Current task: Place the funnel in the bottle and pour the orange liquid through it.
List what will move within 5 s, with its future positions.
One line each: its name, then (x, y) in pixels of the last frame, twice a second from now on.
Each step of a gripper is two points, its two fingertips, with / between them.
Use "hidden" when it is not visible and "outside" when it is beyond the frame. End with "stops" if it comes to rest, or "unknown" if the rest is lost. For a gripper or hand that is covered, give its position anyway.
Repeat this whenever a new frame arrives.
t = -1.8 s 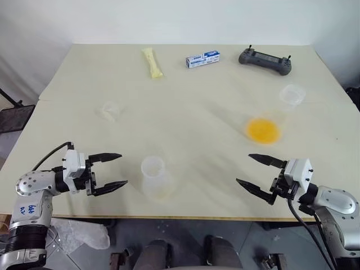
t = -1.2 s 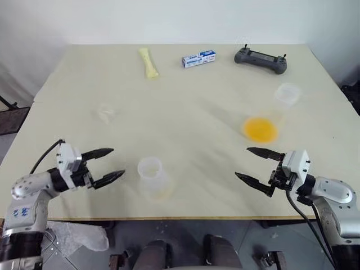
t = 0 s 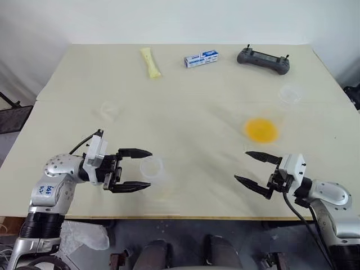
small translucent conical bottle: (155, 178) (161, 167) (173, 148) (187, 128) (186, 127) (184, 128) stops
left gripper: (152, 154)/(151, 184) (158, 148)/(161, 170) (172, 132)/(177, 148) (188, 113)/(194, 127) (187, 112)/(194, 127) (169, 117)/(178, 134) (151, 122)/(161, 141) (102, 134)/(120, 150) (86, 128)/(109, 137) (95, 114)/(117, 118) (103, 110)/(117, 112)
right gripper: (245, 152)/(234, 175) (246, 153)/(235, 176) (248, 153)/(236, 176) (250, 154)/(236, 176) (251, 154)/(236, 175) (251, 149)/(236, 172) (250, 145)/(236, 168) (248, 144)/(235, 167) (246, 141)/(233, 164) (245, 142)/(232, 165) (246, 145)/(234, 168)

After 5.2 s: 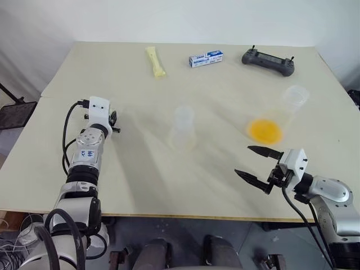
clear funnel: (113, 110) (112, 106) (130, 85) (140, 116) (146, 143) (146, 146) (146, 146) (145, 142) (147, 124) (161, 106) (171, 92)
left gripper: (106, 110)/(115, 111) (107, 105)/(112, 106) (124, 88)/(127, 89) (129, 115)/(133, 122) (125, 140)/(134, 155) (134, 154)/(145, 173) (139, 147)/(150, 160) (140, 144)/(145, 150) (142, 127)/(143, 129) (154, 110)/(155, 112) (162, 98)/(163, 102)
right gripper: (247, 147)/(235, 169) (248, 146)/(235, 169) (250, 147)/(236, 169) (249, 146)/(235, 168) (249, 146)/(234, 168) (249, 146)/(233, 168) (248, 145)/(233, 167) (248, 143)/(234, 165) (247, 139)/(233, 161) (244, 132)/(229, 156) (240, 125)/(225, 150)

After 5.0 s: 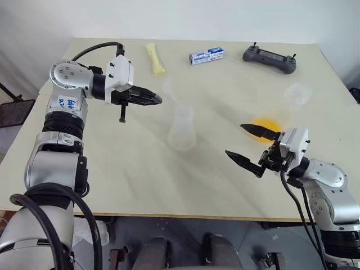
clear funnel: (170, 92) (179, 99) (182, 105) (182, 107) (182, 107) (184, 107) (182, 107) stops
large clear conical flask: (276, 115) (276, 115) (276, 115) (276, 115) (276, 115) (276, 115) (276, 115) (276, 115) (275, 114) (258, 105) (239, 95)
left gripper: (161, 98)/(162, 102) (170, 99)/(170, 103) (175, 99)/(173, 108) (179, 89)/(171, 112) (166, 93)/(163, 124) (153, 126)/(155, 151) (157, 114)/(163, 139) (159, 121)/(165, 146) (160, 120)/(166, 146) (159, 117)/(165, 142) (158, 114)/(164, 138)
right gripper: (240, 125)/(225, 151) (240, 121)/(224, 147) (240, 121)/(224, 147) (243, 122)/(227, 148) (261, 126)/(241, 148) (292, 127)/(263, 141) (316, 117)/(284, 123) (308, 102)/(280, 109) (307, 94)/(274, 100) (279, 82)/(252, 95) (249, 70)/(228, 89)

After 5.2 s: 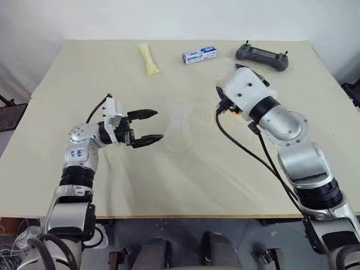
large clear conical flask: (231, 90) (221, 79) (213, 70) (211, 67) (210, 63) (210, 61) (210, 59) (209, 57) (208, 52) (208, 49) (209, 48)
left gripper: (158, 113)/(164, 136) (153, 112)/(159, 136) (150, 111)/(156, 136) (150, 112)/(155, 136) stops
right gripper: (235, 64)/(217, 87) (210, 67)/(201, 92) (188, 71)/(189, 99) (184, 75)/(189, 101) (182, 74)/(189, 99) (182, 74)/(190, 99) (182, 74)/(191, 98) (181, 75)/(191, 98) (180, 73)/(191, 96) (180, 70)/(191, 94) (181, 68)/(191, 93)

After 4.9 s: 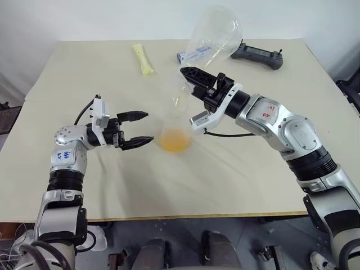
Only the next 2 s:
large clear conical flask: (208, 47) (211, 52) (229, 83) (248, 102) (250, 109)
right gripper: (180, 69)/(191, 93) (185, 63)/(190, 92) (243, 47)/(219, 70) (270, 80)/(246, 85) (274, 80)/(247, 88)

